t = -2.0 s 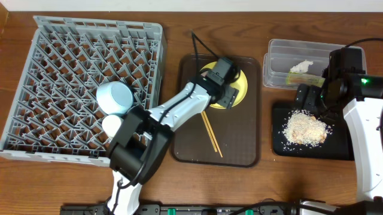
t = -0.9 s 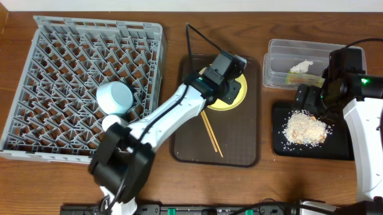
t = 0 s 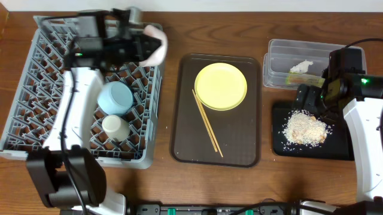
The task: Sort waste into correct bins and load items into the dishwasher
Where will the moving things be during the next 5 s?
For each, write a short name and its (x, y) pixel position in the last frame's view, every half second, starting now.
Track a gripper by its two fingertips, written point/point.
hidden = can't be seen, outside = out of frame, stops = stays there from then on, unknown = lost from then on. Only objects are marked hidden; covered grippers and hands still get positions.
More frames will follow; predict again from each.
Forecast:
pink bowl: (153, 46) (136, 57) (123, 61) (123, 67) stops
yellow plate: (221, 87) (221, 87) (221, 87) (221, 87) (221, 87) (221, 87) (221, 87) (221, 87) (217, 88) (209, 91) (203, 87)
left gripper: (160, 44)/(157, 41) (138, 51)/(135, 48) (116, 58)/(117, 54) (103, 67)/(103, 53) (96, 62)/(92, 50) (145, 73)/(141, 49) (209, 87)/(212, 66) (235, 115)/(224, 102) (236, 118)/(225, 102) (230, 113)/(219, 99) (218, 105)/(212, 100)

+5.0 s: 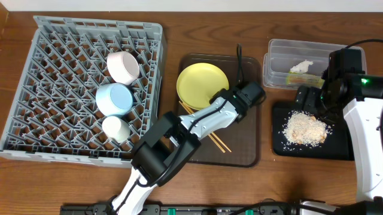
yellow plate: (203, 87) (200, 78) (192, 73) (185, 69) (155, 50) (143, 47) (138, 50) (139, 48) (143, 48) (143, 57) (149, 61)
left gripper: (218, 105)/(212, 100) (214, 97)/(209, 93) (205, 80)/(201, 76) (196, 63)/(193, 60) (157, 40)/(154, 37) (144, 36)/(142, 33) (144, 38)/(141, 35) (144, 35)/(141, 32) (144, 33)/(141, 29) (141, 40)/(137, 32) (130, 46)/(124, 34)

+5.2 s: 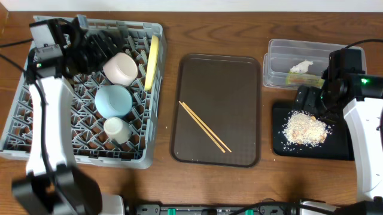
wooden chopstick: (202, 127) (202, 127) (202, 127) (201, 127) (199, 131) (196, 131) (185, 120) (157, 113) (143, 111) (142, 110) (142, 114)
left gripper: (123, 48)/(116, 34) (177, 100)/(175, 83) (191, 127)/(208, 118) (193, 130)/(209, 122) (195, 133)/(205, 126) (194, 132)/(198, 130) (183, 121)/(187, 120) (156, 114)/(160, 114) (141, 111)/(145, 111) (147, 109)/(153, 108) (164, 109)/(174, 108)

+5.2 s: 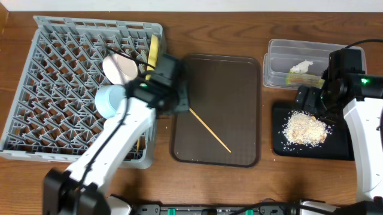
wooden chopstick: (207, 127) (207, 127) (206, 128) (200, 128) (192, 121) (150, 108) (138, 108) (142, 112) stops
left gripper: (171, 109)/(182, 107) (190, 122)/(204, 118) (194, 124)/(205, 120) (196, 121)/(200, 120) (190, 113)/(194, 113) (147, 102)/(152, 102) (136, 99)/(141, 99) (142, 101)/(151, 102) (146, 103)/(160, 104) (150, 105)/(170, 106) (124, 130)/(150, 130)
right gripper: (297, 106)/(311, 109) (297, 106)/(311, 109) (297, 106)/(311, 109) (297, 106)/(311, 109) (297, 106)/(311, 109) (297, 106)/(311, 109) (297, 106)/(311, 109) (289, 104)/(304, 107) (276, 100)/(293, 102) (262, 97)/(281, 98) (273, 123)/(300, 124)

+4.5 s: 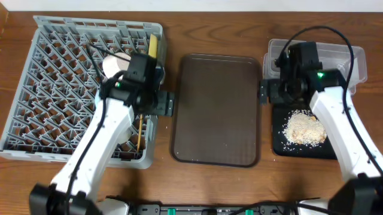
left gripper: (150, 105)/(170, 106) (124, 130)/(150, 130) (111, 128)/(137, 124) (111, 128)/(137, 124) (111, 128)/(137, 124) (111, 128)/(137, 124) (111, 128)/(137, 124) (107, 129)/(134, 126) (96, 133)/(127, 128) (94, 129)/(128, 125) (96, 124)/(131, 122)
right gripper: (262, 97)/(281, 98) (273, 123)/(300, 124) (283, 133)/(313, 134) (284, 134)/(317, 135) (282, 128)/(318, 126) (281, 124)/(319, 120) stops

